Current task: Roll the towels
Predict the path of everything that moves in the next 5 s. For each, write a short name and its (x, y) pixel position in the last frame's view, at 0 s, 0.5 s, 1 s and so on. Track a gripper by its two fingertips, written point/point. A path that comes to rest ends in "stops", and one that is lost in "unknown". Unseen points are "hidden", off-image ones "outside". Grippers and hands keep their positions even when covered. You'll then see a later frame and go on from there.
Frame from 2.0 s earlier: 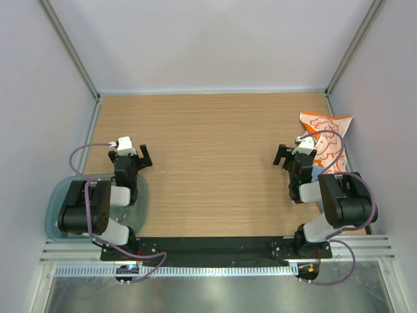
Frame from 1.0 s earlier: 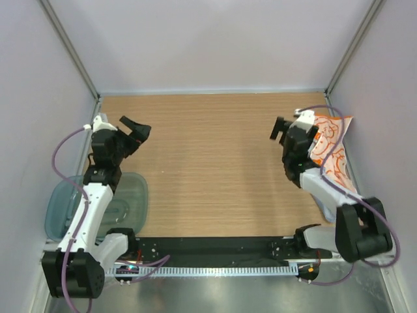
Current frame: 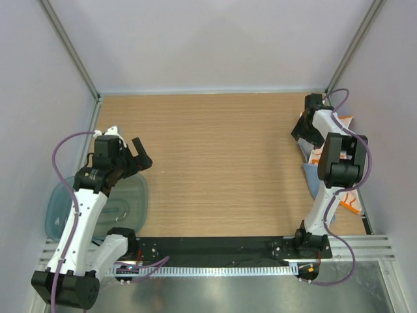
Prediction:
blue bear towel: (320, 174) (320, 174) (268, 118) (253, 118) (257, 150) (253, 130) (213, 169) (233, 164) (281, 146) (258, 123) (222, 141)
orange and white patterned towel: (334, 158) (335, 160) (264, 110) (255, 131) (281, 191) (291, 189) (290, 190) (296, 190) (316, 189) (321, 190) (323, 190)
robot's right gripper: (298, 141)/(314, 149) (301, 146)/(302, 147) (280, 98)/(280, 98) (321, 65)/(321, 65) (277, 119)/(277, 119) (230, 106)/(230, 106) (242, 155)/(242, 155) (270, 160)/(270, 160) (324, 144)/(324, 144) (260, 84)/(260, 84) (251, 96)/(251, 96)

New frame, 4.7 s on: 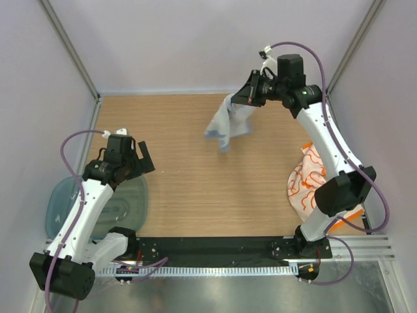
blue bear towel: (229, 121) (217, 155) (204, 189) (203, 192) (204, 191) (216, 181) (235, 166) stops
robot's left gripper: (130, 174)/(152, 166) (128, 175)/(150, 166) (154, 178)/(176, 174) (166, 195)/(187, 191) (165, 198)/(184, 193) (165, 198)/(185, 193) (175, 195)/(194, 192) (179, 193)/(198, 190) (172, 195)/(192, 192) (174, 197)/(193, 195) (179, 196)/(199, 194)
robot's right gripper: (233, 100)/(233, 100) (243, 133)/(256, 137) (246, 155)/(265, 159) (205, 147)/(221, 144) (219, 148)/(220, 148) (261, 139)/(263, 139) (262, 143)/(282, 145) (258, 155)/(269, 156) (261, 153)/(265, 154) (266, 151)/(267, 151) (275, 157)/(275, 157)

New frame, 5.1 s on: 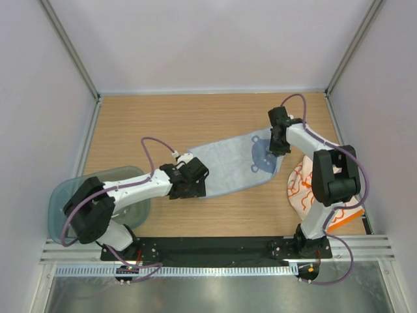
blue bear towel: (236, 164) (236, 164) (236, 164) (236, 164) (237, 164) (240, 162) (229, 157) (222, 155) stops
robot's left gripper: (180, 196)/(201, 194) (187, 193)/(207, 192) (181, 189)/(203, 189) (172, 189)/(195, 188) (174, 190)/(196, 190) (192, 183)/(207, 183) (189, 176)/(189, 176) (163, 182)/(178, 176) (159, 190)/(173, 184) (162, 192)/(175, 186) (163, 190)/(175, 184)
robot's right gripper: (278, 155)/(278, 155) (276, 158)/(291, 161) (258, 146)/(271, 147) (262, 150)/(267, 150) (270, 149)/(270, 149) (291, 159)/(291, 159) (285, 160)/(285, 160) (267, 165)/(273, 168) (264, 169)/(272, 173) (273, 173)/(281, 177) (279, 173)/(284, 175)

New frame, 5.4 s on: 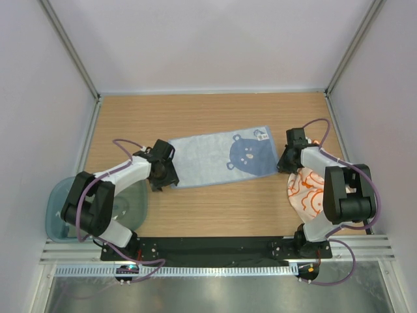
blue bear towel: (223, 157) (223, 157) (223, 157) (223, 158) (223, 159) (221, 155) (220, 149) (219, 147) stops
robot's left gripper: (163, 190)/(175, 184) (164, 189)/(174, 184) (173, 184)/(176, 183) (173, 183)/(173, 183) (170, 182)/(170, 182) (168, 168)/(169, 168) (165, 156)/(165, 156) (166, 145)/(166, 145) (164, 143)/(164, 143) (148, 140)/(162, 131) (161, 155)/(177, 150)
robot's right gripper: (281, 172)/(281, 172) (280, 172)/(280, 172) (280, 171)/(280, 171) (280, 174)/(280, 174) (280, 176)/(280, 176) (280, 162)/(280, 162) (274, 145)/(274, 145) (269, 133)/(269, 133) (266, 131)/(267, 131) (270, 115)/(285, 123) (266, 142)/(280, 149)

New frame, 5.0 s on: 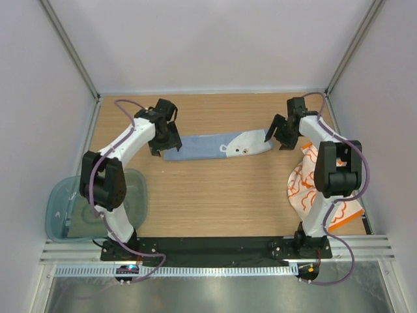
blue bear towel: (218, 145) (218, 145) (218, 145) (218, 145) (218, 145) (230, 146) (233, 146) (223, 144) (215, 146) (212, 148) (211, 149)
robot's left gripper: (161, 155)/(176, 149) (150, 150)/(168, 146) (148, 156)/(166, 153) (147, 157)/(165, 154) (147, 157)/(165, 154) (147, 158)/(165, 155) (149, 158)/(166, 155) (146, 158)/(163, 155) stops
robot's right gripper: (266, 141)/(280, 148) (266, 145)/(276, 151) (271, 146)/(278, 150) (270, 146)/(278, 152) (271, 150)/(274, 152) (285, 153)/(285, 153) (276, 137)/(276, 137) (235, 119)/(235, 119) (211, 131)/(211, 131) (192, 146)/(192, 146) (176, 158)/(190, 156)

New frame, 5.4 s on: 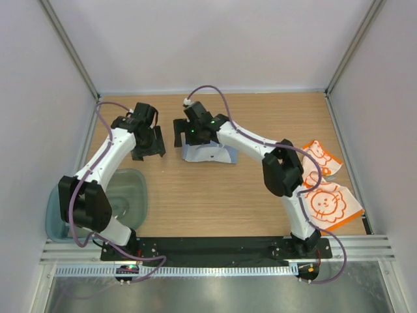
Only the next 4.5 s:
blue bear towel: (210, 150) (210, 150) (210, 150) (211, 152) (216, 157) (216, 157) (217, 157) (218, 158) (216, 160) (212, 165)
robot's left gripper: (144, 159)/(161, 155) (146, 160)/(163, 156) (157, 153)/(174, 150) (168, 124)/(185, 121) (167, 143)/(183, 141) (176, 146)/(191, 143) (181, 156)/(194, 152) (182, 159)/(194, 156) (187, 158)/(195, 157) (178, 155)/(186, 155)
robot's right gripper: (177, 145)/(195, 143) (217, 142)/(233, 145) (219, 158)/(235, 159) (218, 162)/(235, 162) (224, 169)/(241, 170) (231, 164)/(250, 165) (236, 150)/(250, 152) (244, 155)/(244, 155) (243, 161)/(243, 161) (232, 170)/(243, 174)

